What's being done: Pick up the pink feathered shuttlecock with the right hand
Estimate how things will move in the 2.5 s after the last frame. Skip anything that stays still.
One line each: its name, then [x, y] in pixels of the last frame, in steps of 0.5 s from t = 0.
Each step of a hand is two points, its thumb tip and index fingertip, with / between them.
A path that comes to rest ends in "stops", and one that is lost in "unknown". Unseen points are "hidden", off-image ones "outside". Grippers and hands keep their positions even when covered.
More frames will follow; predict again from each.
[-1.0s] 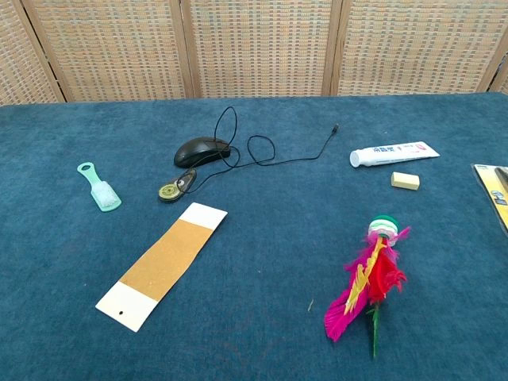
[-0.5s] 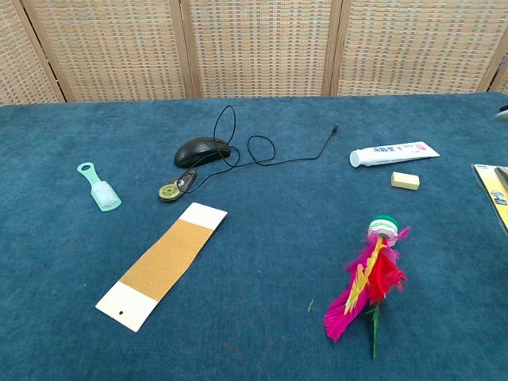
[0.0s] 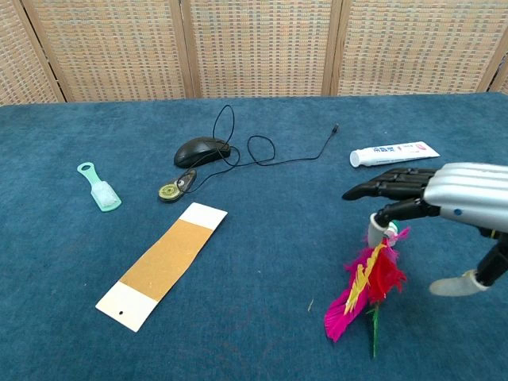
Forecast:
pink feathered shuttlecock: [371, 274] [371, 274] [370, 275] [354, 263] [326, 181] [376, 180]
right hand: [431, 288]/[373, 245] [380, 288]/[348, 267] [369, 277]/[363, 272] [355, 256]/[350, 252] [348, 161]/[343, 153] [387, 166]/[379, 160]

